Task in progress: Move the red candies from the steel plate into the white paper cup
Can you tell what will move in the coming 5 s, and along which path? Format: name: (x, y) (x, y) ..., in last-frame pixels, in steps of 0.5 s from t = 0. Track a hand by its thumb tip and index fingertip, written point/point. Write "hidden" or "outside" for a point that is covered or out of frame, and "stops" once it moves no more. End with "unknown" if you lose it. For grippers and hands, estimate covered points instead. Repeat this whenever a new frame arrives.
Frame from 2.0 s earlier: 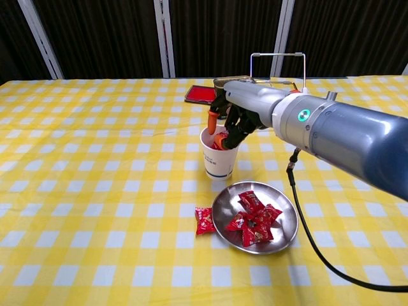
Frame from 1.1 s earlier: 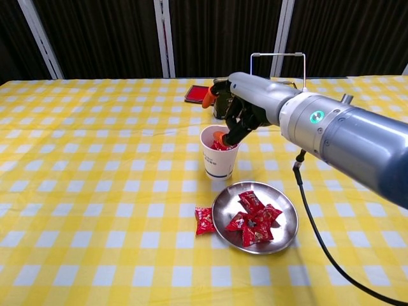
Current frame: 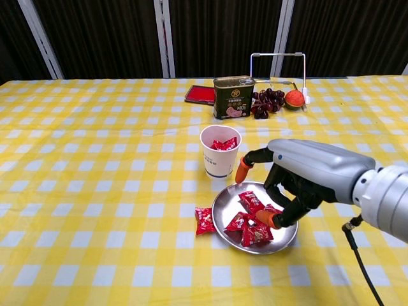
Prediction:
red wrapped candy: (205, 221) (205, 221) (205, 221) (205, 221) (205, 221) (205, 231) (202, 229) (199, 202) (210, 147) (226, 131) (226, 137)
robot hand with orange fingertips: (258, 214)/(238, 182) (248, 244)/(225, 201) (221, 240)/(203, 199) (208, 239)/(195, 205) (207, 238)/(196, 208) (209, 240)/(203, 224) (206, 234)/(202, 223) (203, 206)/(199, 197) (214, 151)/(209, 143) (229, 133)/(225, 123) (231, 136)/(224, 109)

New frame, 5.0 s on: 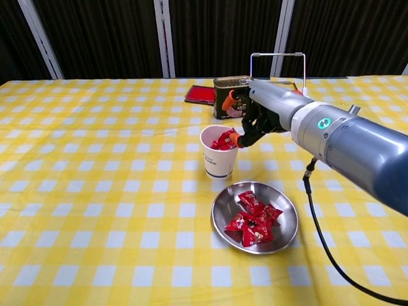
red wrapped candy: (238, 222) (238, 222) (238, 222) (238, 222) (238, 222) (238, 223) (237, 224) (239, 215) (237, 194) (228, 141) (223, 128)
red wrapped candy: (257, 235) (257, 235) (257, 235) (257, 235) (257, 235) (257, 235) (256, 234) (256, 225) (254, 203) (245, 148) (238, 134)
robot hand with orange fingertips: (231, 136)/(224, 108) (252, 133)/(240, 102) (274, 206)/(256, 177) (264, 241)/(248, 214) (258, 241)/(243, 211) (256, 240)/(242, 208) (258, 242)/(251, 222) (256, 232)/(255, 217) (253, 210)/(253, 196) (244, 156)/(245, 142) (237, 141)/(238, 129)

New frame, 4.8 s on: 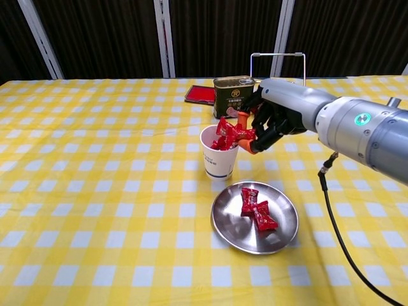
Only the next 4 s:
red wrapped candy: (226, 138) (225, 138) (224, 143) (221, 141) stops
red wrapped candy: (225, 128) (221, 127) (219, 133) (213, 129) (210, 137) stops
red wrapped candy: (240, 135) (235, 133) (233, 137) (229, 129) (221, 133) stops
robot hand with orange fingertips: (240, 142)/(241, 129) (234, 139)/(235, 128) (231, 145)/(232, 133) (228, 136)/(223, 122) (220, 140)/(213, 126) (218, 136)/(208, 108) (232, 136)/(223, 84) (291, 123)/(273, 54) outside

